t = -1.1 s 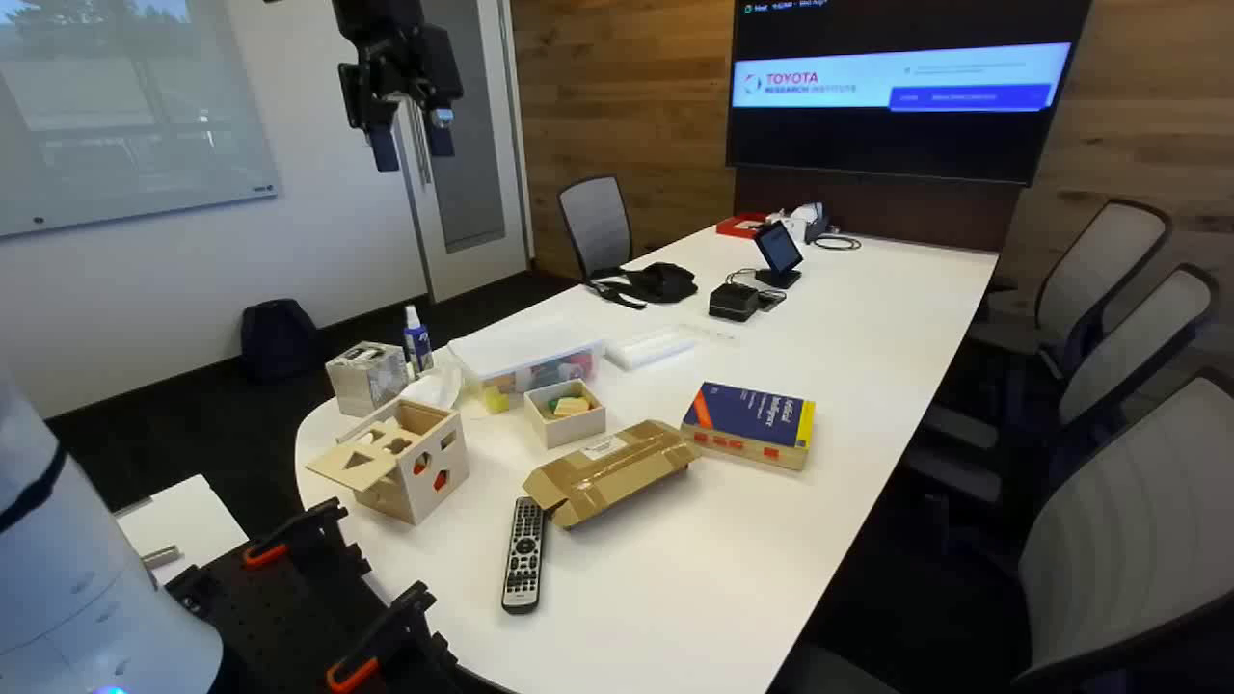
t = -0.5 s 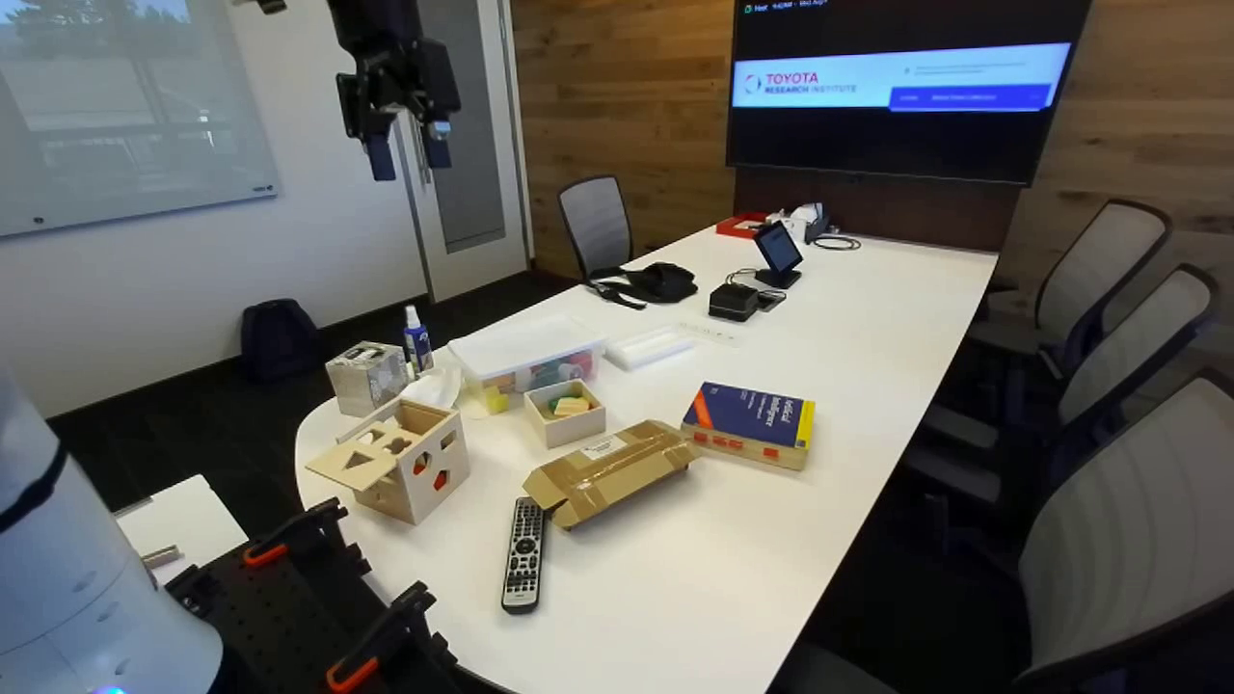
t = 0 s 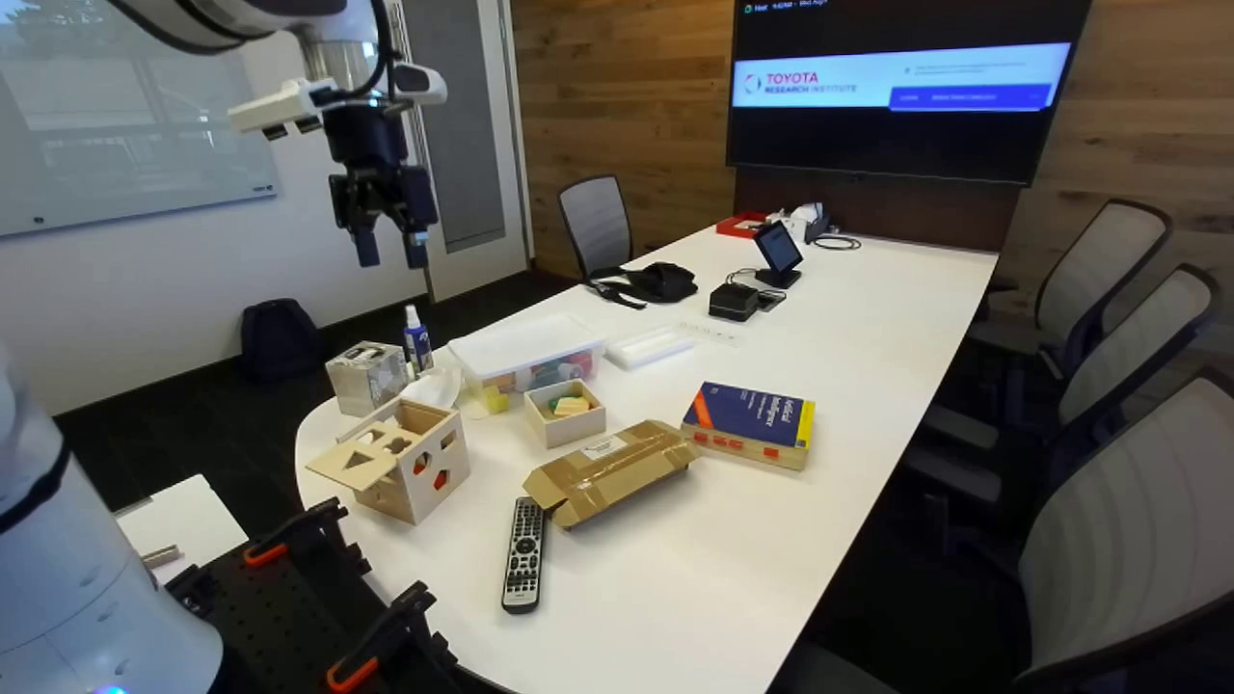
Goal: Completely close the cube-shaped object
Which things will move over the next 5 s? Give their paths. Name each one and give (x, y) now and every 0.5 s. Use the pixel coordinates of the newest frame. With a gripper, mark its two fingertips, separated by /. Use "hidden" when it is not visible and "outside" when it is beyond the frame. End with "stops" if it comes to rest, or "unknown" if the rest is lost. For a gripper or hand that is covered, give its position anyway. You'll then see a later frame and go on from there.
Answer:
wooden shape-sorter cube: (405, 463) (405, 463) (405, 463) (405, 463) (405, 463) (405, 463) (405, 463) (405, 463) (408, 461) (418, 455) (425, 447)
wooden sliding lid with shape cutouts: (364, 455) (364, 455) (364, 455) (364, 455) (364, 455) (364, 455) (364, 455) (364, 455) (369, 453) (386, 446) (404, 437)
gripper: (420, 268)/(374, 266) (396, 358)/(358, 346) (402, 410)/(368, 389) (378, 453)/(350, 423) (351, 473)/(330, 437) (335, 488)/(316, 450) (309, 497)/(293, 458) (319, 506)/(300, 469) (332, 506)/(305, 472) (367, 496)/(333, 471) (389, 485)/(351, 468)

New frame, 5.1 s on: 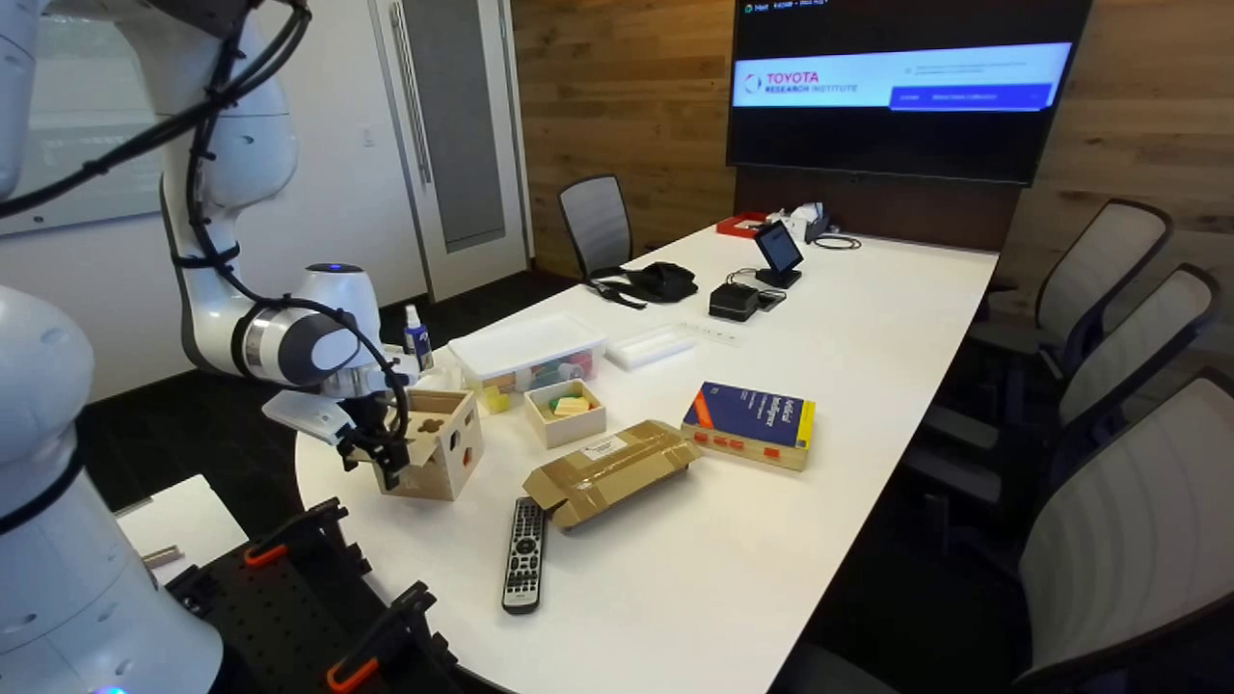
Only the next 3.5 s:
wooden sliding lid with shape cutouts: (407, 436) (419, 424) (427, 415) stops
gripper: (393, 484)/(355, 467) (413, 463)/(371, 453) (419, 454)/(375, 448) (423, 450)/(377, 446) (429, 441)/(380, 442) (430, 438)/(380, 439) (415, 415)/(363, 416) (407, 379)/(353, 382)

